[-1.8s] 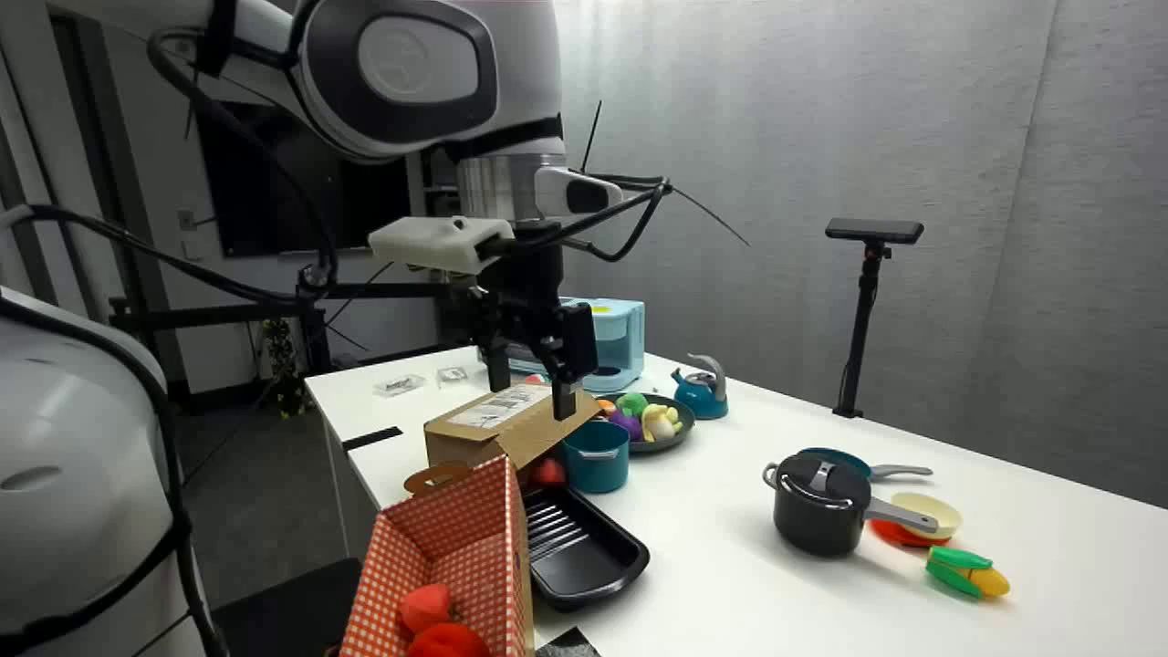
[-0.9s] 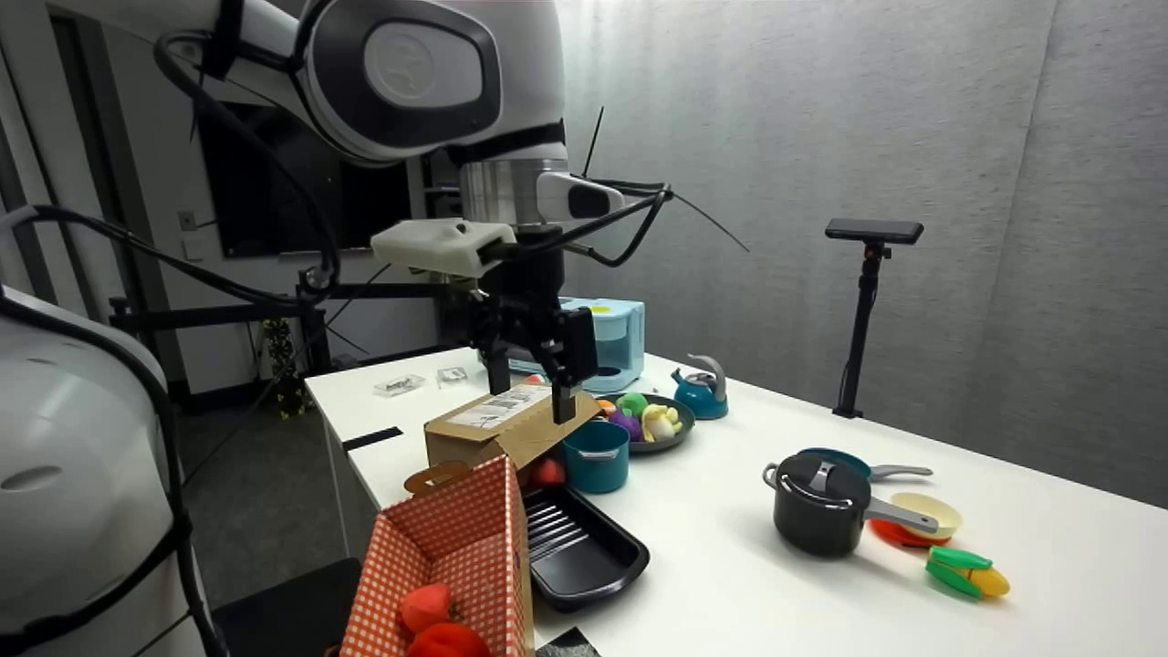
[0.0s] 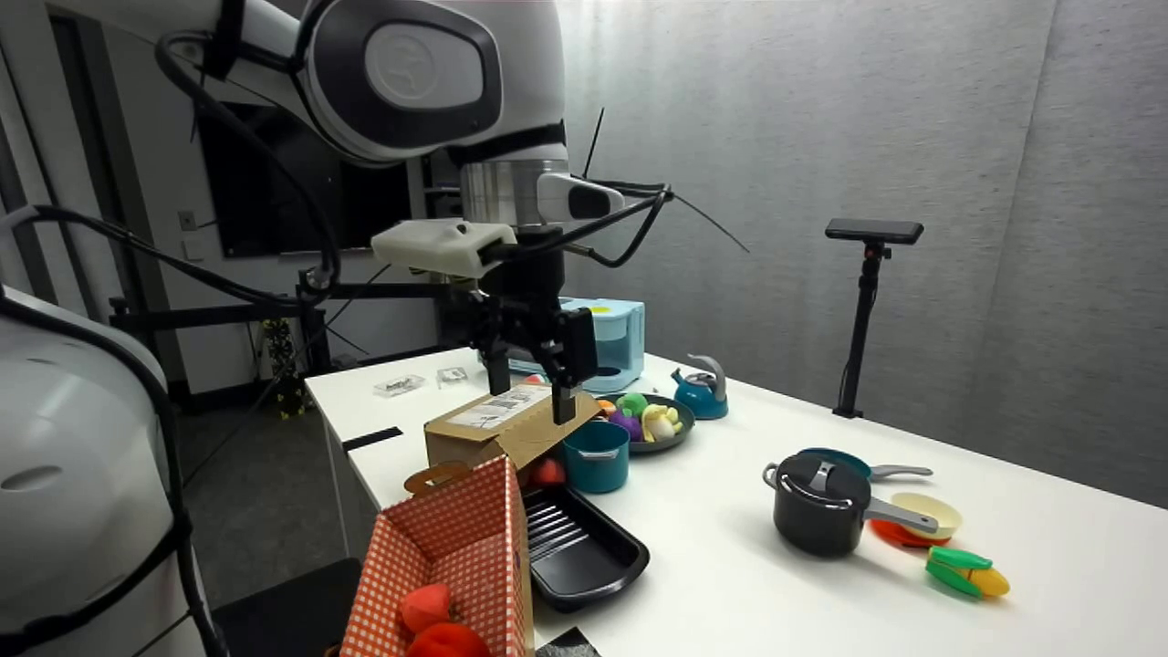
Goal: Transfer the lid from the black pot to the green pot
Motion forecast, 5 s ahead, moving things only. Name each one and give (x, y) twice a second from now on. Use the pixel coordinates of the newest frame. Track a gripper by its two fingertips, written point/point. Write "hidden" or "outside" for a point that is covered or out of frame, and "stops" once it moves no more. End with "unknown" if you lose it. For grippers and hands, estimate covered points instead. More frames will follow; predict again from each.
gripper: (562, 420)/(503, 395) (562, 420)/(503, 395) (562, 421)/(503, 396) (581, 439)/(522, 412) (630, 465)/(570, 437) (688, 482)/(630, 454) (747, 466)/(688, 442) (773, 456)/(709, 433) (773, 457)/(709, 433) (788, 463)/(723, 440) (819, 467)/(753, 446)

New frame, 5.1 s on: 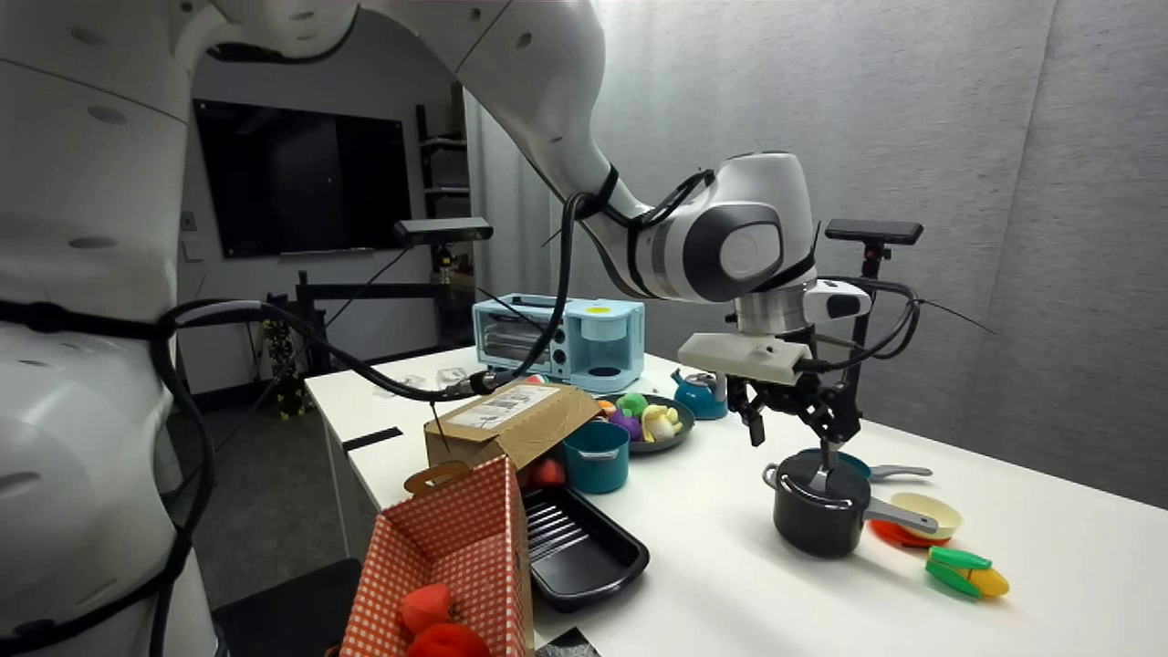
glass pot lid: (823, 480) (823, 480) (823, 480) (823, 480) (823, 480) (823, 480) (825, 480) (823, 478) (797, 458) (768, 436) (730, 427)
gripper: (826, 467)/(760, 447) (843, 462)/(779, 442) (857, 464)/(794, 444) (870, 469)/(806, 449) (859, 485)/(797, 464) (850, 489)/(796, 470) (836, 485)/(817, 479) (830, 480)/(819, 477) (814, 451)/(803, 449) (771, 434)/(761, 432) (731, 431)/(721, 429)

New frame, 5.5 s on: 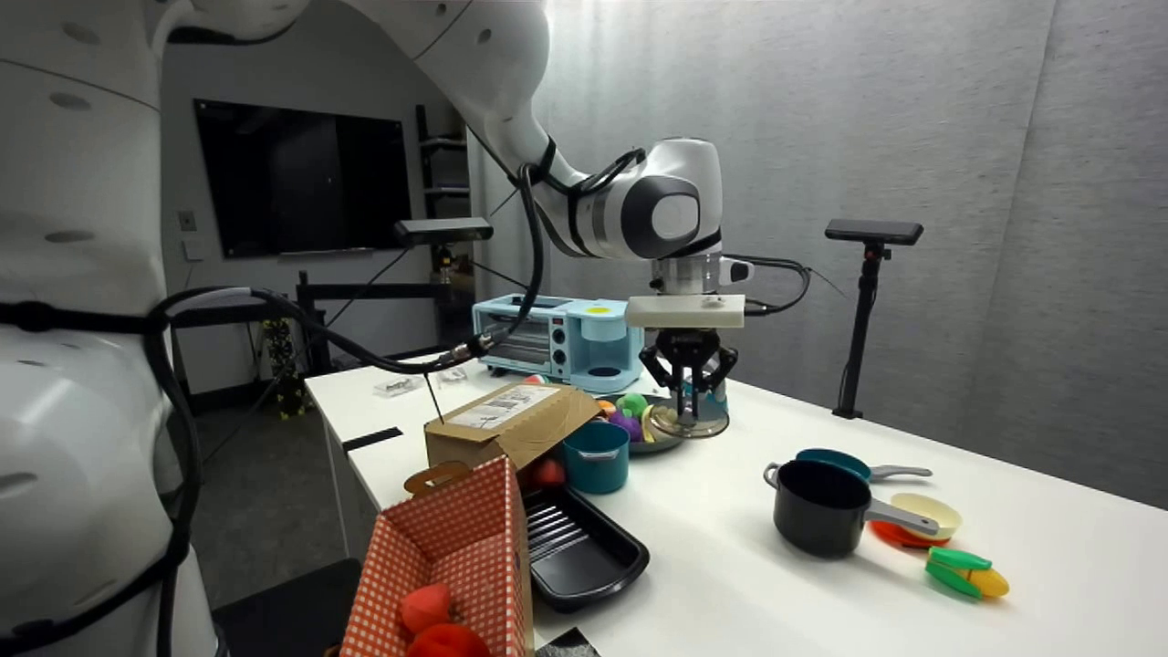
glass pot lid: (688, 418) (661, 416) (633, 414) (611, 418) (593, 420) (591, 421) (590, 424) (589, 431) (592, 439) stops
gripper: (695, 415)/(684, 414) (669, 411)/(659, 411) (640, 411)/(630, 411) (617, 416)/(608, 415) (600, 416)/(591, 416) (597, 418)/(588, 417) (594, 419)/(585, 418) (592, 425)/(583, 425) (593, 426)/(584, 426) (608, 424)/(570, 422) (618, 420)/(566, 418)

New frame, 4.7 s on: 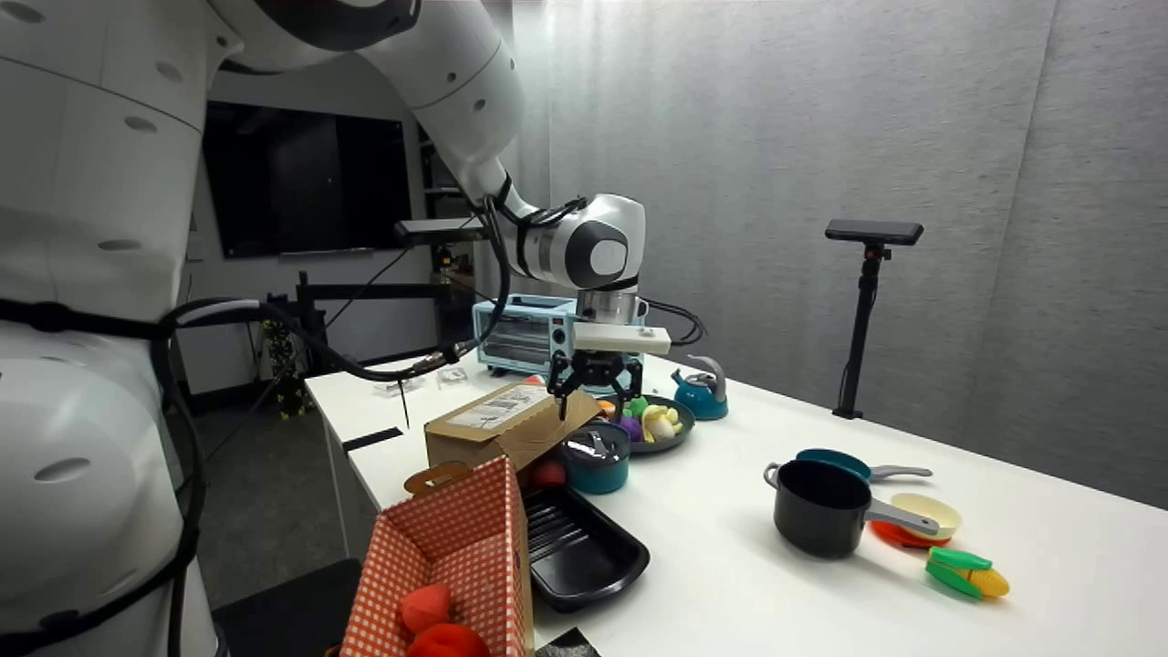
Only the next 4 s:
gripper: (615, 420)/(565, 418) (622, 419)/(570, 418) (648, 409)/(594, 408) (694, 405)/(636, 404) (719, 414)/(660, 409) (718, 407)/(660, 400) (702, 397)/(644, 387) (681, 386)/(623, 374) (660, 376)/(602, 363)

